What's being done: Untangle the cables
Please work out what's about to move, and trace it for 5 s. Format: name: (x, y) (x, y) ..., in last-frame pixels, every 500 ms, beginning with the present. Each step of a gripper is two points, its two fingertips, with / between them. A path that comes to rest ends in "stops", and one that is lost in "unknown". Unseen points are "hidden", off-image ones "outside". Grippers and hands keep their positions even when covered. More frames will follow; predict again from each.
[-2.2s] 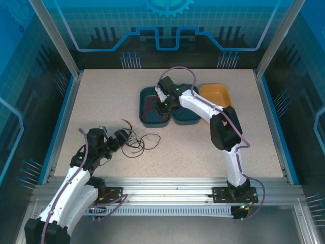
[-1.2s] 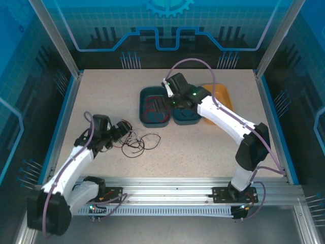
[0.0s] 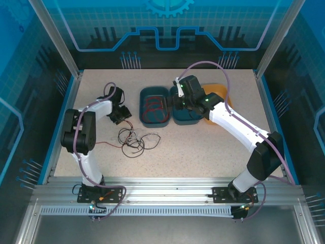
red cable: (118, 138) (118, 138) (117, 136) (116, 126) (116, 119) (117, 119) (117, 119) (116, 119) (115, 119) (118, 120) (122, 123)
tangle of black cables: (138, 143) (138, 143) (137, 142) (137, 137) (137, 135) (137, 136) (135, 135) (134, 135) (132, 134) (133, 136) (134, 139)
white cable: (139, 137) (139, 137) (139, 136) (137, 133) (135, 131) (135, 132) (134, 132) (133, 132) (132, 131) (133, 133) (135, 135)
white cable: (133, 138) (133, 138) (132, 138) (131, 133) (130, 130) (129, 131) (128, 131) (127, 131) (126, 129) (127, 132) (129, 136)
robot's left gripper: (122, 121)/(128, 117) (122, 121)/(127, 118) (123, 115)/(123, 115) (121, 105)/(121, 104) (121, 104)/(121, 104) (122, 109)/(122, 108) (122, 110)/(122, 110) (123, 112)/(123, 112) (123, 112)/(123, 112) (119, 114)/(121, 110) (111, 130)/(122, 116)
robot's right gripper: (166, 102)/(183, 98) (165, 103)/(182, 99) (163, 104)/(180, 100) (151, 111)/(162, 109) (131, 125)/(136, 122) (130, 123)/(133, 121) (127, 121)/(130, 119) (127, 121)/(130, 118) (124, 119)/(126, 117) (128, 124)/(128, 124) (133, 126)/(133, 126)

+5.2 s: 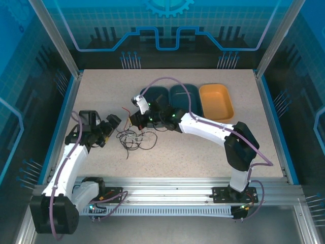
red cable: (123, 124) (119, 113) (113, 100) (130, 85) (150, 74) (156, 79) (154, 91) (154, 98) (154, 104) (154, 108) (155, 108)
tangle of black cables: (135, 140) (132, 140) (132, 133) stops
robot's left gripper: (108, 136)/(119, 122) (107, 140)/(116, 125) (111, 145)/(118, 130) stops
robot's right gripper: (130, 120)/(130, 120) (124, 108)/(124, 108) (117, 89)/(117, 89) (134, 70)/(134, 70) (153, 60)/(154, 60) (160, 63)/(160, 63) (157, 86)/(157, 86) (163, 98)/(164, 98) (164, 102)/(164, 102) (162, 106)/(162, 106) (159, 104)/(163, 102)

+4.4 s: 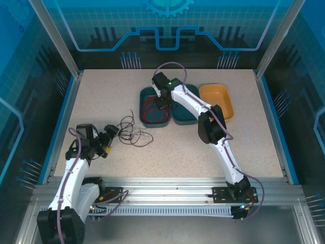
tangle of black cables: (132, 132) (132, 132) (132, 132) (132, 132) (134, 131) (135, 136) (137, 142) (142, 146) stops
white cable: (136, 134) (136, 134) (136, 134) (136, 134) (137, 134) (141, 138) (145, 142) (149, 145) (149, 146) (150, 145) (154, 138)
white cable: (129, 134) (129, 134) (129, 134) (129, 134) (131, 134) (133, 139) (136, 143) (140, 147) stops
robot's left gripper: (111, 146)/(118, 131) (111, 146)/(118, 131) (111, 146)/(118, 131) (114, 140)/(123, 128) (120, 136)/(128, 131) (126, 139)/(126, 138) (129, 147)/(129, 147) (134, 155)/(135, 155) (134, 155)/(134, 154) (133, 154)/(133, 154) (128, 154)/(129, 153)
robot's right gripper: (162, 105)/(163, 105) (160, 106)/(163, 104) (155, 93)/(163, 88) (156, 100)/(172, 92) (169, 94)/(186, 90) (163, 97)/(179, 91) (151, 122)/(161, 115) (158, 142)/(164, 140) (156, 144)/(161, 142) (156, 144)/(157, 143) (161, 130)/(162, 130)

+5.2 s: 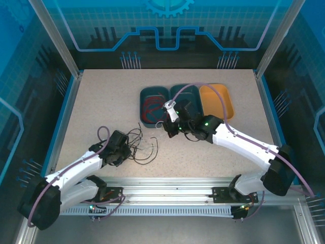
white cable: (155, 133) (159, 124) (164, 103) (173, 86) (179, 87) (185, 93) (190, 101) (186, 110) stops
robot's left gripper: (127, 155)/(127, 154) (127, 154)/(127, 154) (127, 155)/(127, 155) (127, 155)/(127, 155) (127, 153)/(128, 152) (125, 154)/(130, 149) (123, 154)/(130, 147) (120, 157)/(133, 145) (117, 158)/(130, 145) (109, 157)/(121, 143) (109, 160)/(121, 146)
robot's right gripper: (164, 124)/(165, 124) (165, 113)/(166, 113) (169, 94)/(169, 94) (181, 75)/(181, 75) (184, 75)/(184, 74) (188, 83)/(189, 83) (188, 90)/(190, 90) (185, 92)/(191, 91) (165, 109)/(173, 105) (144, 139)/(150, 134) (137, 155)/(141, 151)

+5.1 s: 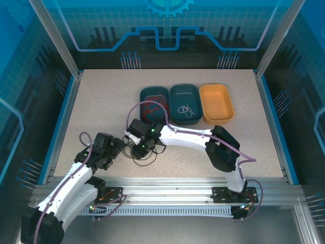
tangle of black cables: (139, 147) (139, 147) (139, 147) (139, 147) (138, 147) (138, 147) (136, 148) (136, 147) (138, 143) (141, 141) (141, 141)
white cable: (138, 146) (138, 146) (138, 146) (137, 146) (137, 146) (136, 145) (133, 142) (135, 135) (143, 128) (148, 126) (148, 126)
robot's left gripper: (109, 160)/(121, 146) (110, 161)/(121, 147) (111, 161)/(122, 146) (112, 162)/(122, 147) (112, 162)/(122, 147) (113, 161)/(124, 146) (115, 160)/(125, 145) (116, 159)/(126, 145) (121, 155)/(133, 142) (123, 137)/(135, 129) (134, 134)/(146, 133)
robot's right gripper: (137, 155)/(141, 151) (136, 154)/(140, 150) (136, 152)/(140, 148) (138, 151)/(143, 146) (138, 147)/(139, 146) (132, 144)/(132, 143) (126, 135)/(126, 135) (127, 125)/(127, 125) (139, 113)/(139, 113) (143, 115)/(143, 115) (143, 117)/(143, 117)

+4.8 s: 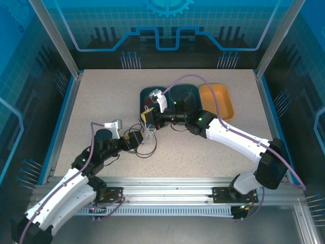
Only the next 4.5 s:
white cable: (148, 126) (148, 127) (144, 128) (140, 130) (137, 129) (143, 117) (162, 103) (182, 103) (187, 106) (185, 109)
robot's left gripper: (130, 137)/(142, 134) (136, 135)/(147, 132) (134, 135)/(144, 132) (132, 131)/(141, 127) (126, 142)/(137, 135) (121, 149)/(131, 141) (119, 149)/(132, 138) stops
robot's right gripper: (143, 116)/(143, 116) (140, 120)/(141, 119) (136, 122)/(136, 122) (136, 126)/(136, 125) (131, 125)/(131, 124) (139, 113)/(140, 113) (166, 88)/(167, 88) (178, 84)/(178, 84) (183, 92)/(183, 92) (180, 100)/(185, 99)

